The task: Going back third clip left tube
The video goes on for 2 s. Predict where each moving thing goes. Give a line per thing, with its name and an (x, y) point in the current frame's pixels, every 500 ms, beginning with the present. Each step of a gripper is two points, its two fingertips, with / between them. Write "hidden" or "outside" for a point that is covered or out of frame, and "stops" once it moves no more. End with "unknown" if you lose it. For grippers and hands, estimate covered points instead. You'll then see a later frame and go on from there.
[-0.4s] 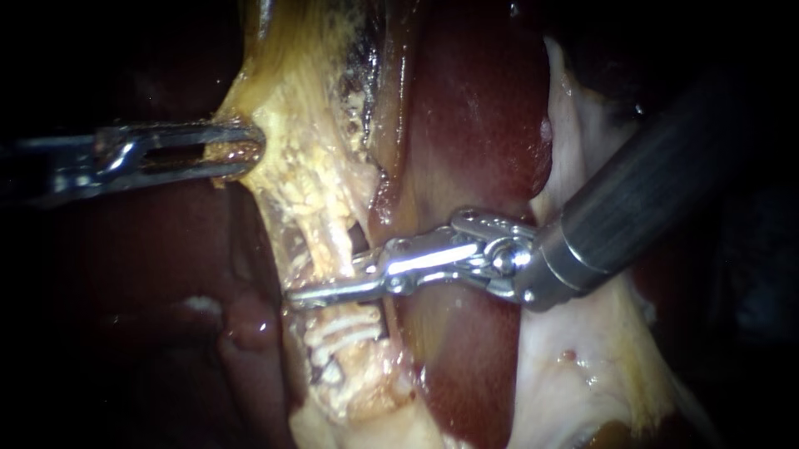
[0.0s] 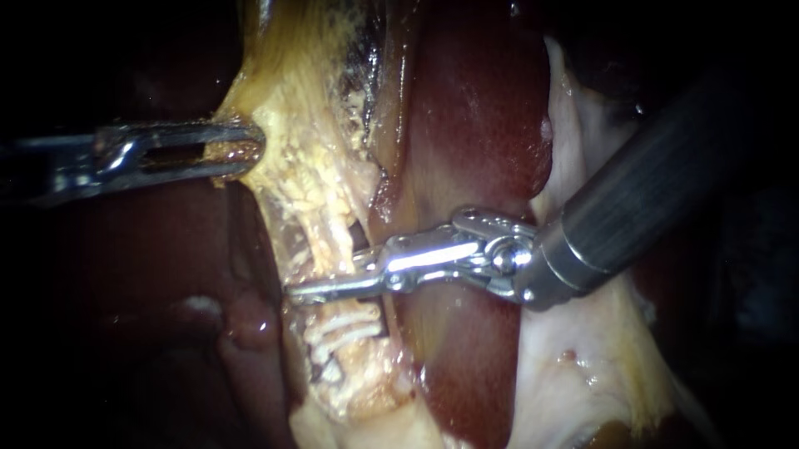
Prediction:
white surgical clip: (325, 284) (338, 269) (337, 271) (349, 271) (356, 271)
yellowish gallbladder with tubes: (315, 155) (312, 157) (312, 158) (325, 161) (332, 162)
left gripper: (261, 136)/(258, 157) (257, 138)/(255, 161) (258, 141)/(256, 162) (288, 150)/(286, 170) (306, 156)/(303, 175)
right gripper: (291, 283)/(285, 294) (346, 247)/(337, 311) (380, 253)/(392, 326) (435, 222)/(449, 302) (468, 203)/(483, 288)

